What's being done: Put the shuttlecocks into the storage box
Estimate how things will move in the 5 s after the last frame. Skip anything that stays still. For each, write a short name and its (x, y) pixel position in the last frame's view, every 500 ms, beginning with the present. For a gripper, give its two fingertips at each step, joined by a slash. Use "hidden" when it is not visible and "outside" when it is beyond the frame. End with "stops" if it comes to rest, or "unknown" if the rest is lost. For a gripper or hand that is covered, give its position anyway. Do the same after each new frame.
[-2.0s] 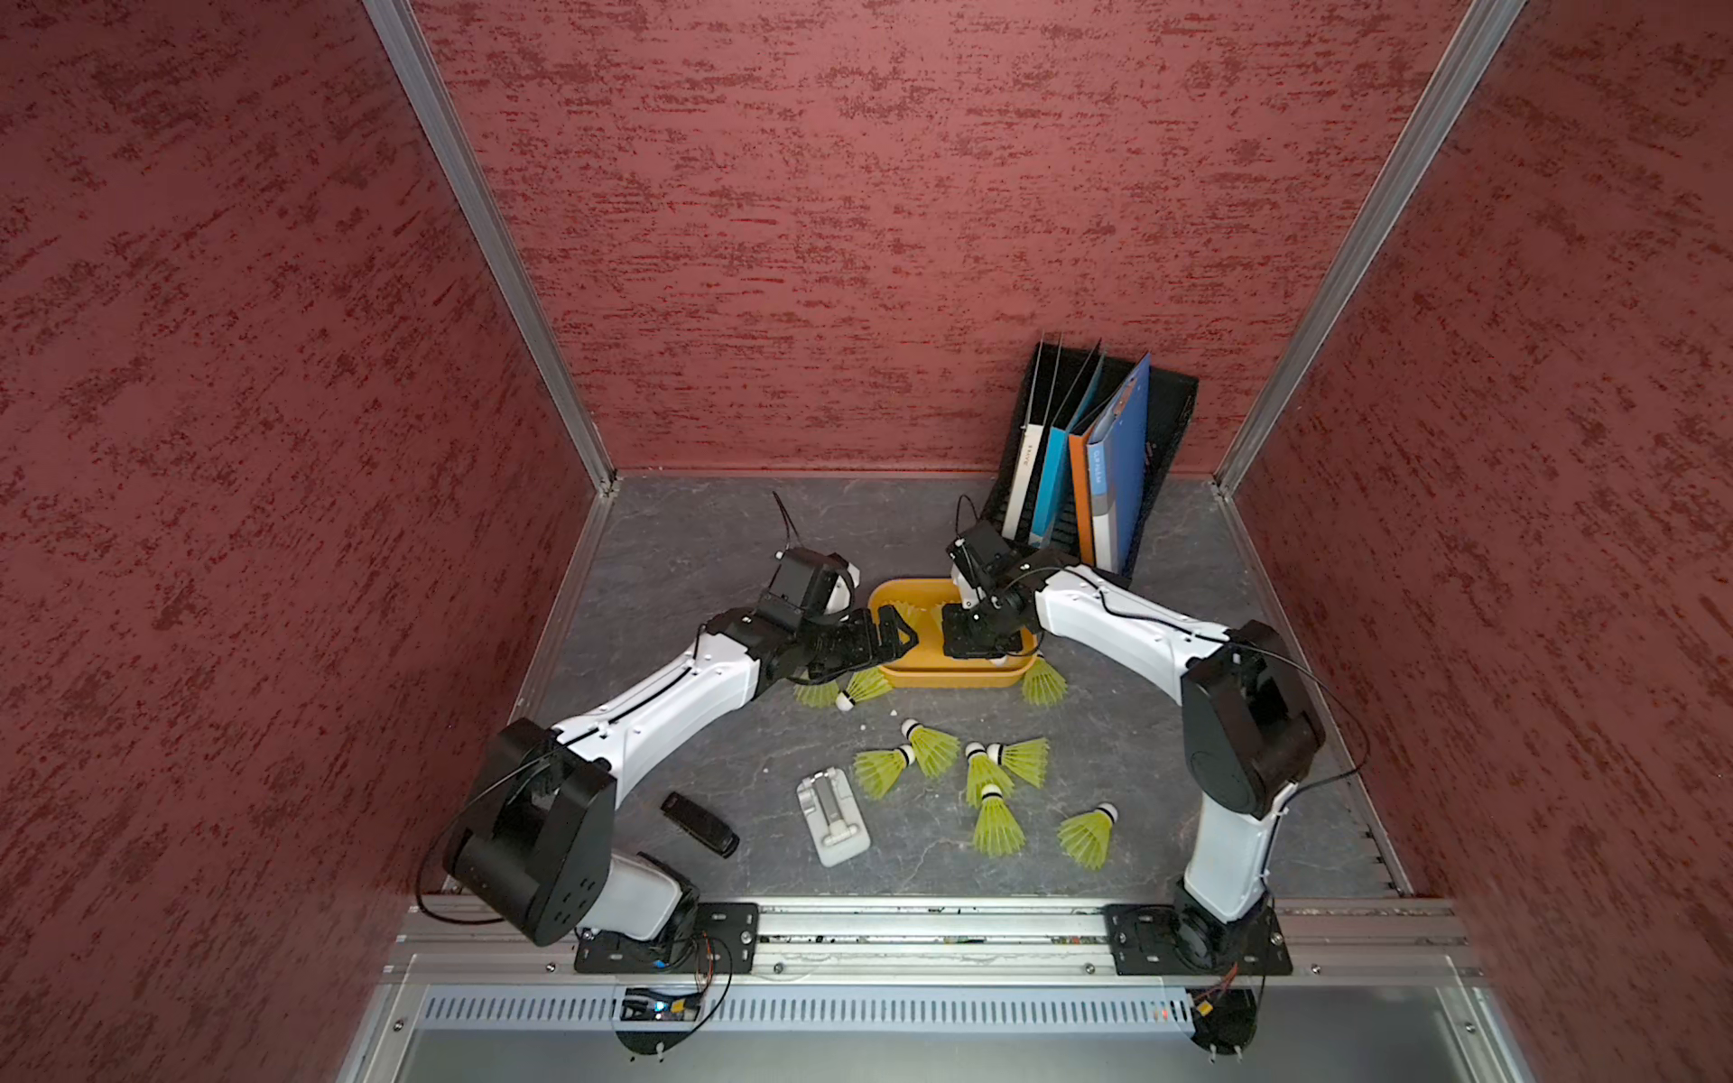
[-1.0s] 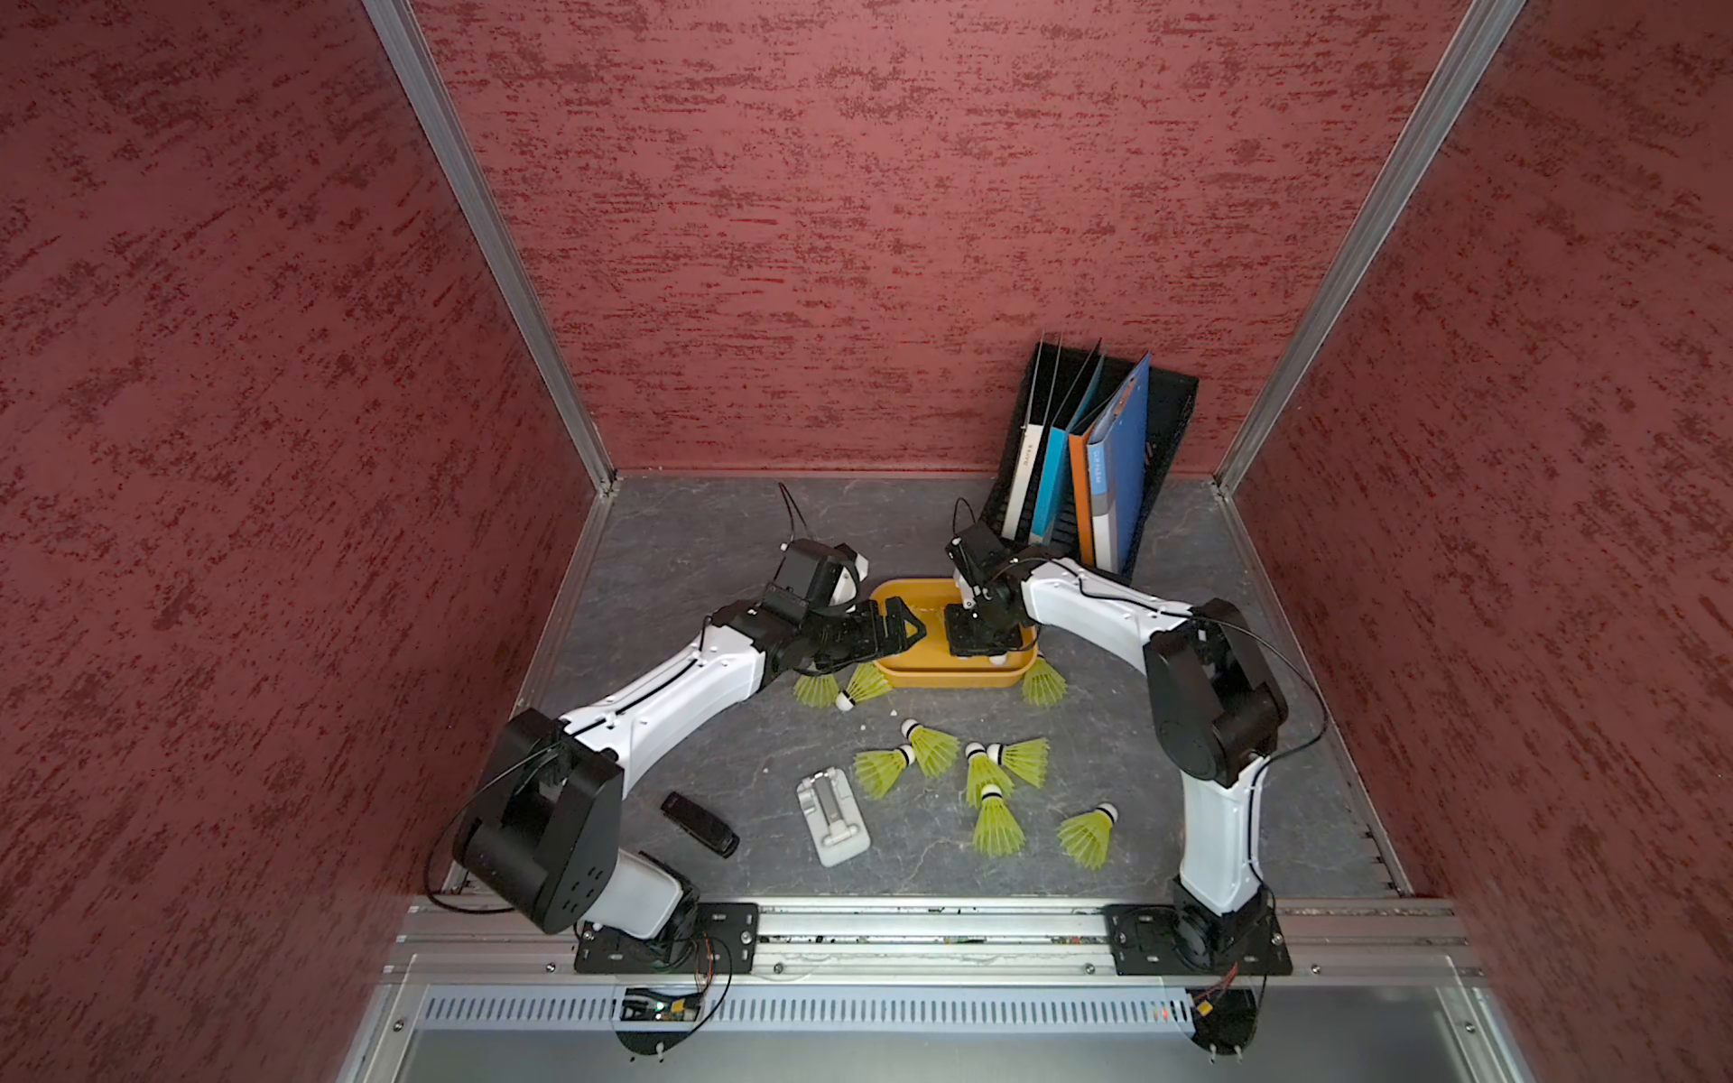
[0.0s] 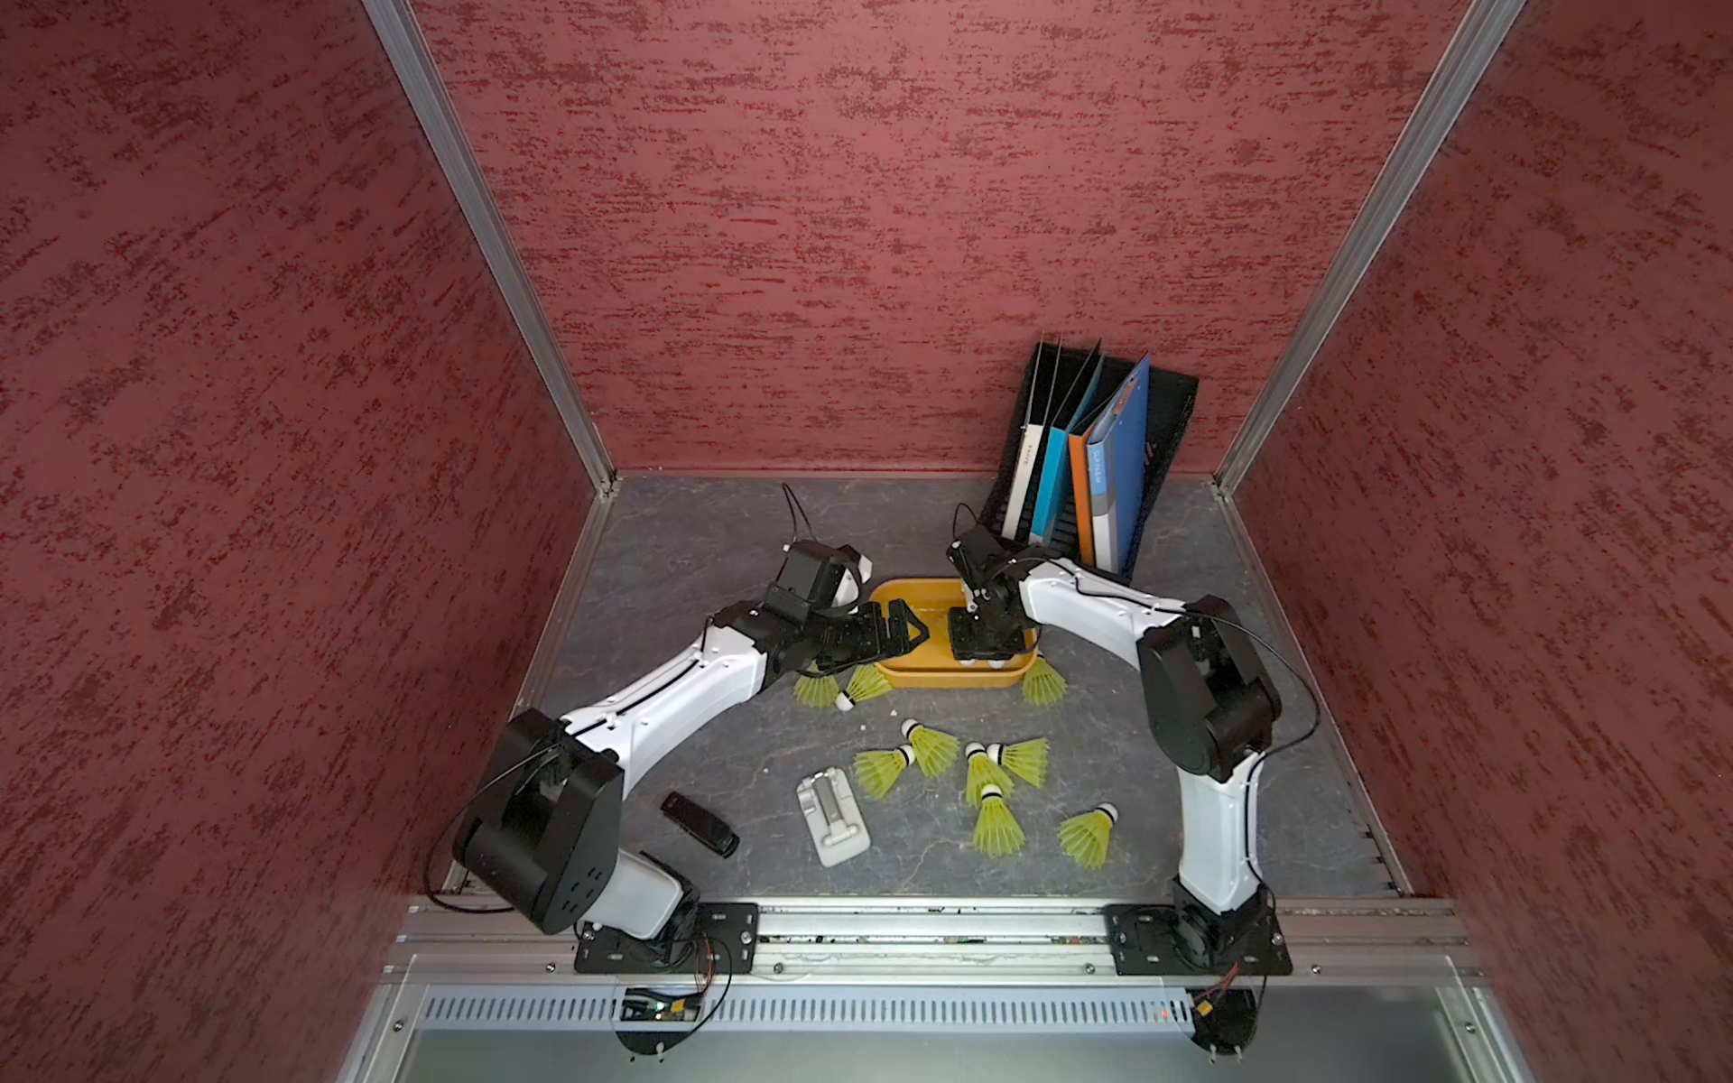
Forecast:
robot's left gripper: (873, 649)/(927, 634) (873, 649)/(927, 635) (870, 656)/(924, 642) (859, 653)/(915, 648) (889, 663)/(943, 689) (879, 684)/(926, 726) (828, 671)/(866, 694) (838, 672)/(872, 698) (847, 672)/(872, 697) (841, 691)/(864, 714) (838, 701)/(854, 716)
robot's right gripper: (959, 652)/(982, 653) (957, 648)/(983, 650) (954, 639)/(986, 642) (947, 618)/(1000, 625) (964, 652)/(1028, 656) (994, 705)/(1058, 705) (994, 709)/(1056, 707) (942, 730)/(997, 726) (937, 722)/(990, 723) stops

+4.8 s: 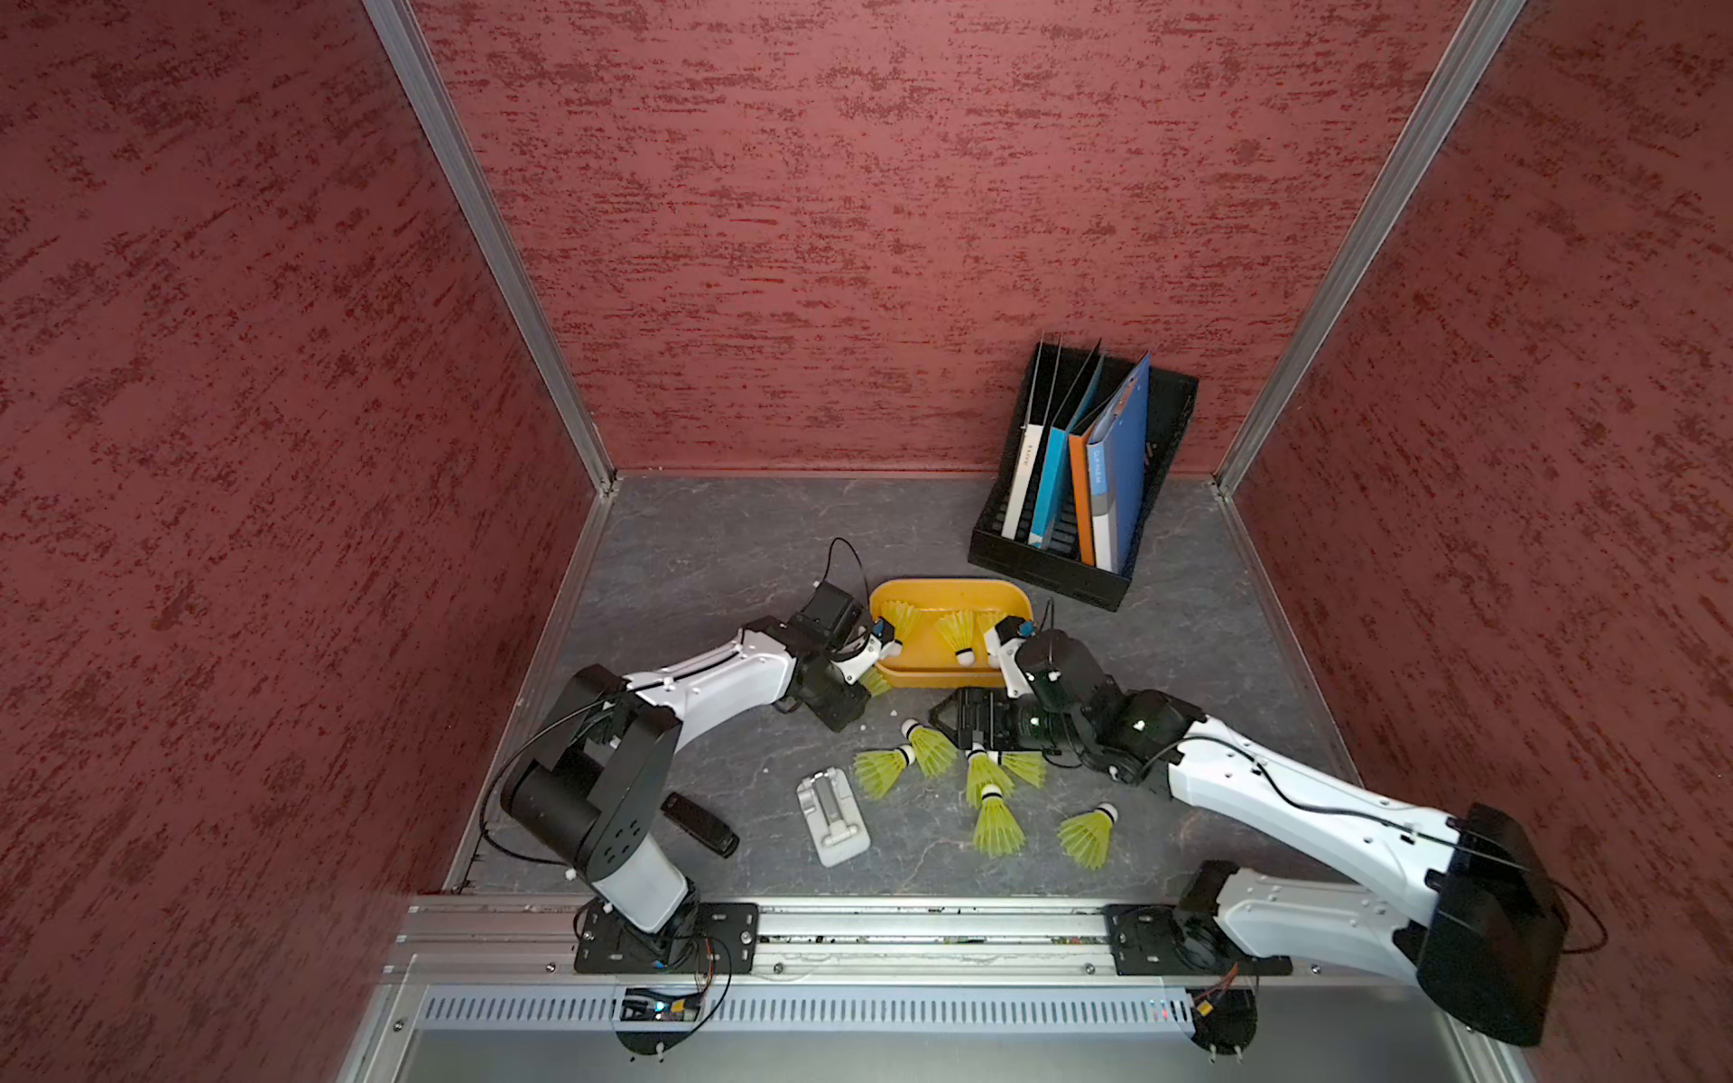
yellow shuttlecock: (864, 688) (864, 688) (864, 688) (862, 689) (859, 692) (873, 652) hidden (926, 644) stops
robot's left gripper: (840, 696)/(859, 715) (838, 704)/(853, 718) (840, 705)/(854, 718) (840, 708)/(853, 719) (828, 713)/(842, 724) (841, 686)/(857, 696) (903, 666)/(920, 668) (921, 651)/(938, 650) (918, 660)/(935, 659) (911, 658)/(937, 657) (915, 644)/(941, 643)
robot's right gripper: (931, 717)/(985, 720) (928, 715)/(983, 717) (927, 712)/(981, 714) (926, 713)/(981, 715) (926, 708)/(981, 709) (931, 646)/(988, 648) (973, 615)/(1030, 630) stops

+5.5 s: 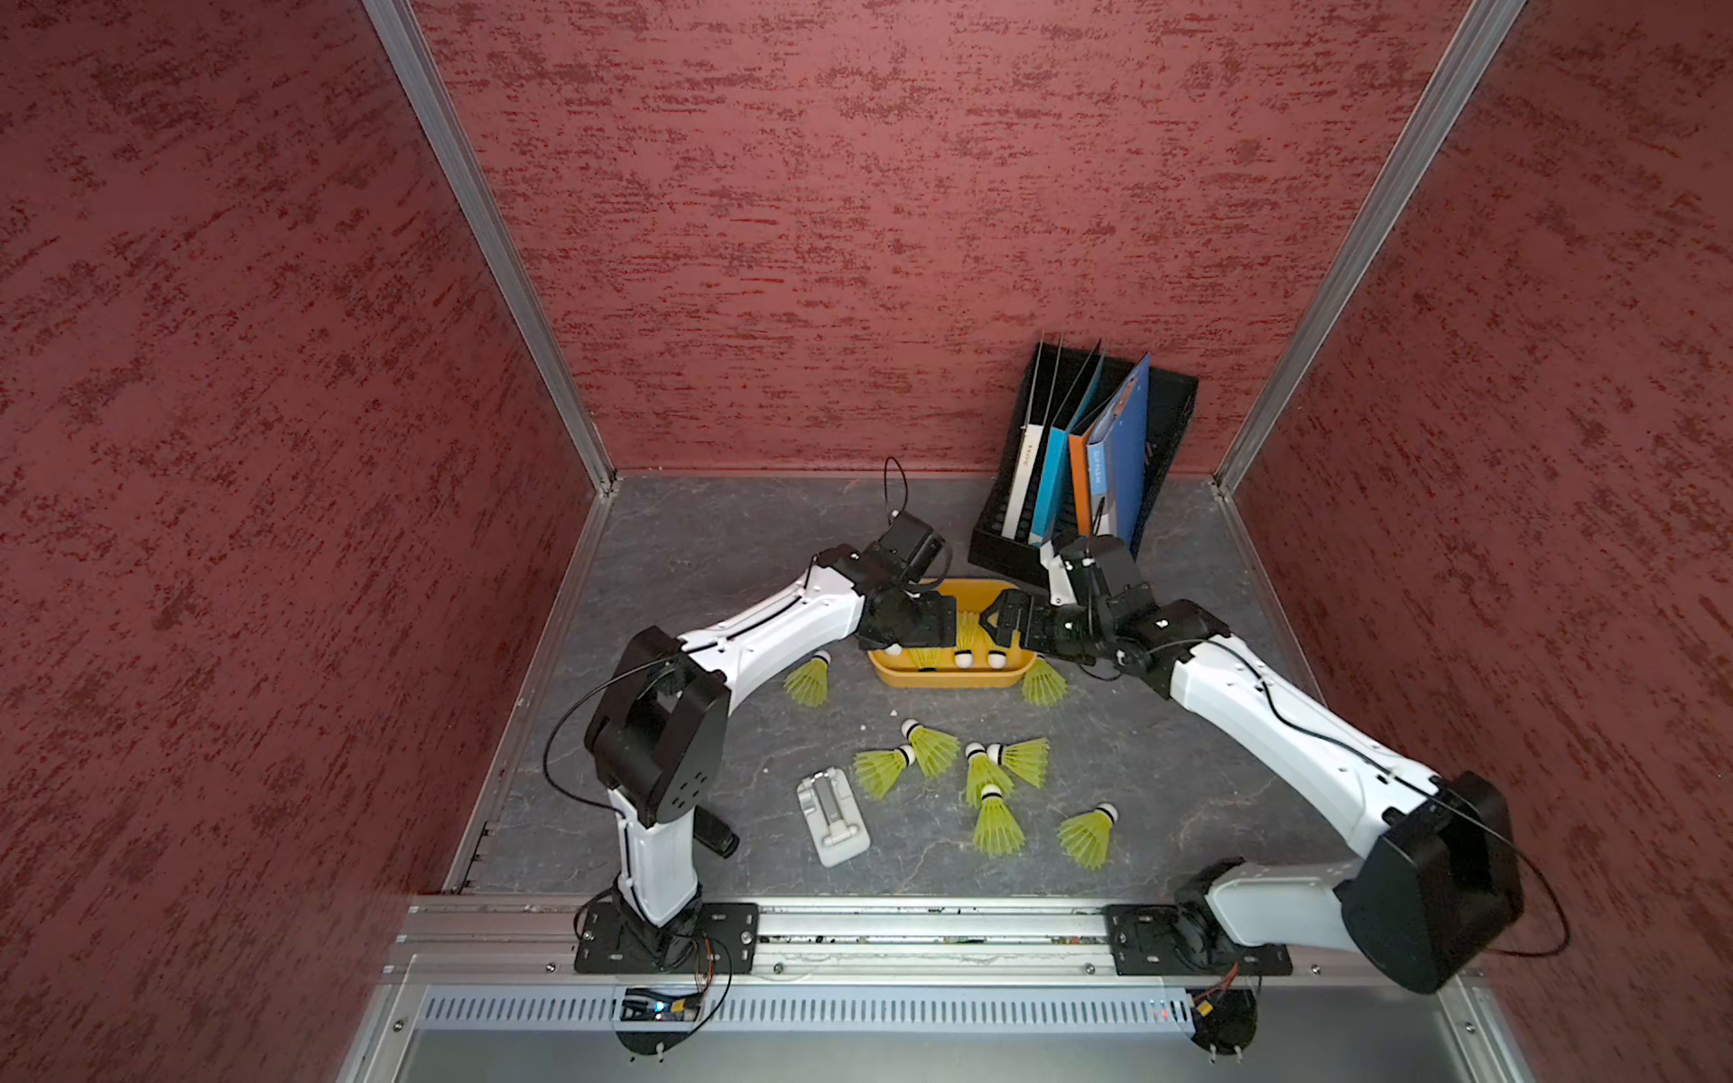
robot's left gripper: (895, 636)/(951, 634) (864, 637)/(928, 633) (833, 673)/(898, 664) (816, 717)/(877, 699) (803, 751)/(863, 730) (799, 780)/(855, 769) (785, 779)/(841, 768) stops
robot's right gripper: (984, 618)/(1041, 632) (983, 655)/(1045, 662) (962, 701)/(1019, 690) (951, 742)/(988, 693) (950, 785)/(958, 708) (909, 767)/(904, 703) (908, 780)/(901, 736) (909, 775)/(903, 735) (896, 763)/(892, 731) stops

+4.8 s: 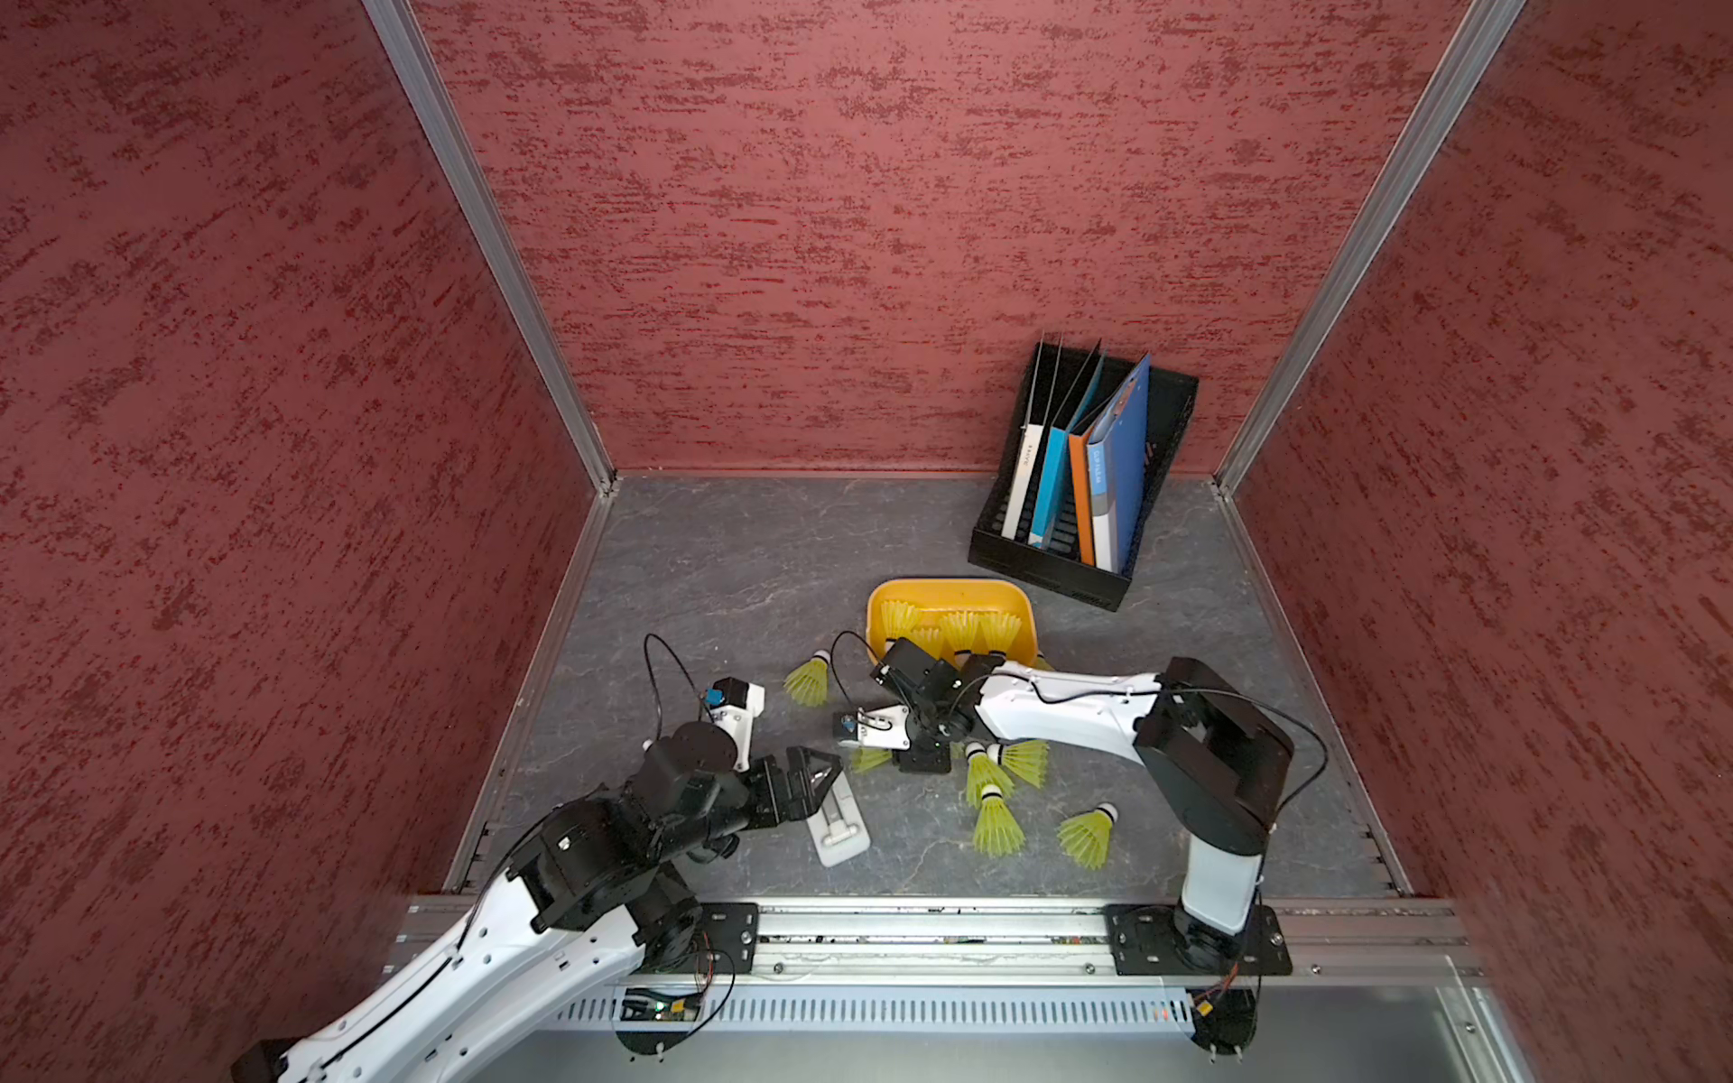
yellow shuttlecock: (875, 753) (875, 736) (875, 682) (953, 609) (988, 617) (982, 623) stops
robot's left gripper: (784, 774)/(841, 765) (784, 774)/(841, 765) (804, 736)/(862, 732) (848, 688)/(907, 682) (876, 676)/(935, 672) (894, 658)/(954, 657) (898, 642)/(957, 640) stops
robot's right gripper: (899, 762)/(898, 739) (895, 756)/(896, 738) (894, 710)/(902, 693) (952, 645)/(966, 636) (983, 649)/(998, 645) (983, 655)/(998, 654) (984, 654)/(999, 653) (981, 655)/(997, 655) (975, 650)/(997, 649) (974, 651)/(1008, 650) (982, 626)/(1043, 626)

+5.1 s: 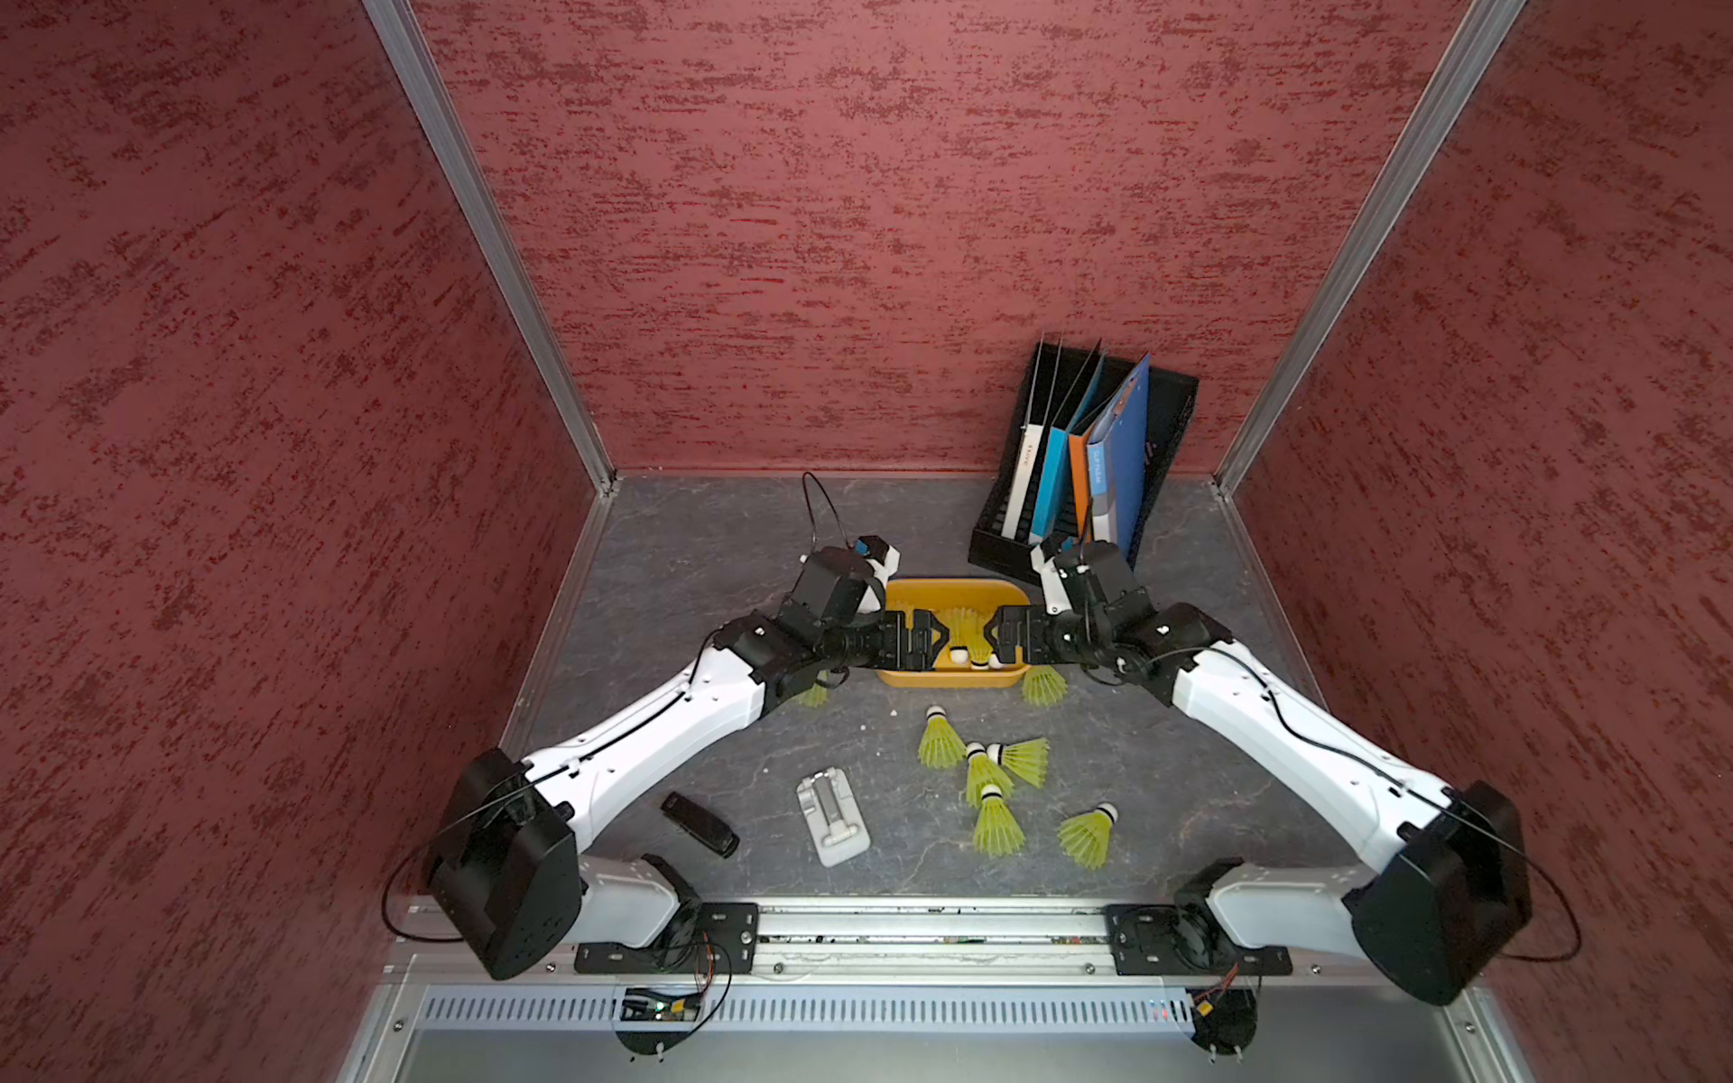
yellow shuttlecock: (810, 680) hidden hidden hidden hidden hidden hidden hidden (808, 648) (815, 625) (822, 609)
robot's left gripper: (886, 631)/(946, 635) (838, 643)/(899, 643) (892, 697)/(941, 732) (888, 718)/(928, 771) (809, 663)/(862, 679) (833, 695)/(873, 652) (843, 684)/(862, 631) (828, 689)/(841, 636) (799, 656)/(820, 606) (809, 665)/(837, 619) (810, 650)/(836, 616)
robot's right gripper: (989, 630)/(1051, 630) (1001, 685)/(1067, 675) (1009, 730)/(1078, 720) (1044, 758)/(1118, 757) (1032, 756)/(1106, 752) (1011, 738)/(1082, 731) (937, 640)/(990, 641) (926, 618)/(977, 624) stops

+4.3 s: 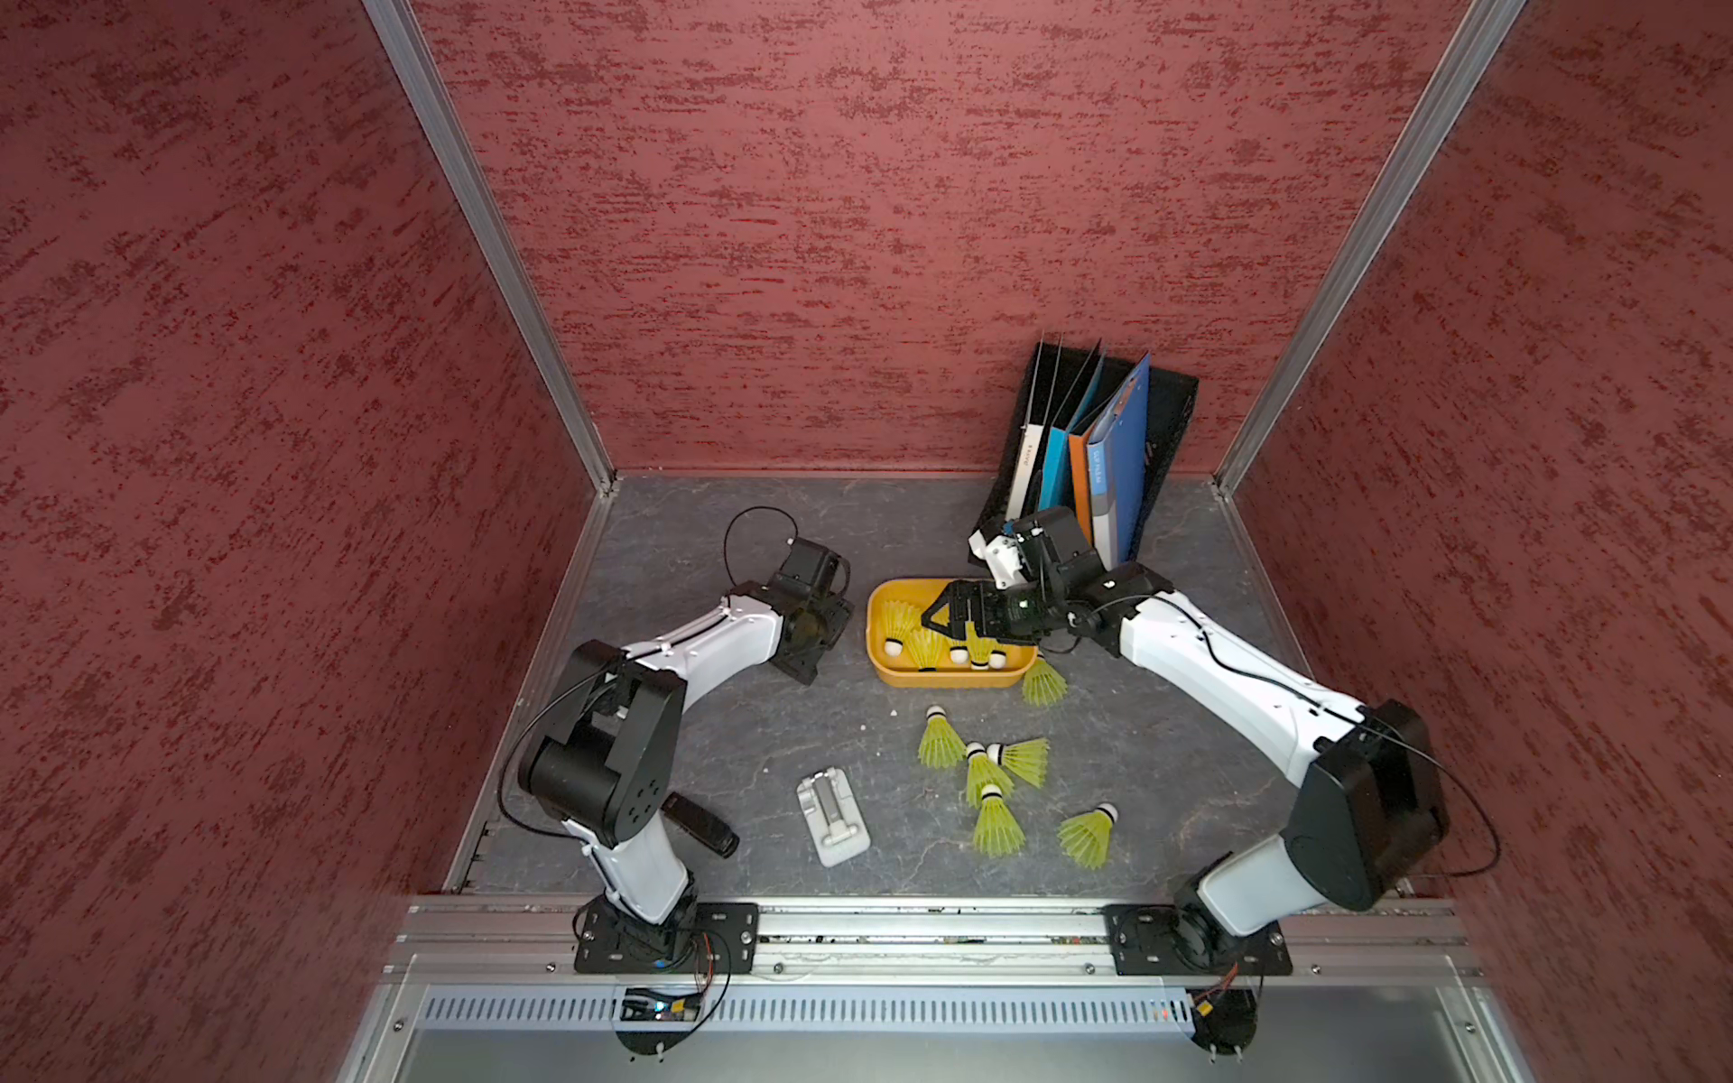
yellow shuttlecock: (812, 631) (820, 614) (828, 598) (831, 596) (836, 591) (839, 593) (866, 607) (896, 624) (918, 636) stops
robot's left gripper: (811, 663)/(839, 617) (811, 644)/(837, 606) (812, 638)/(834, 615) (810, 642)/(830, 624) (814, 636)/(828, 624) (812, 637)/(827, 627) (846, 618)/(864, 614) (893, 640)/(912, 639) (892, 654)/(911, 653) stops

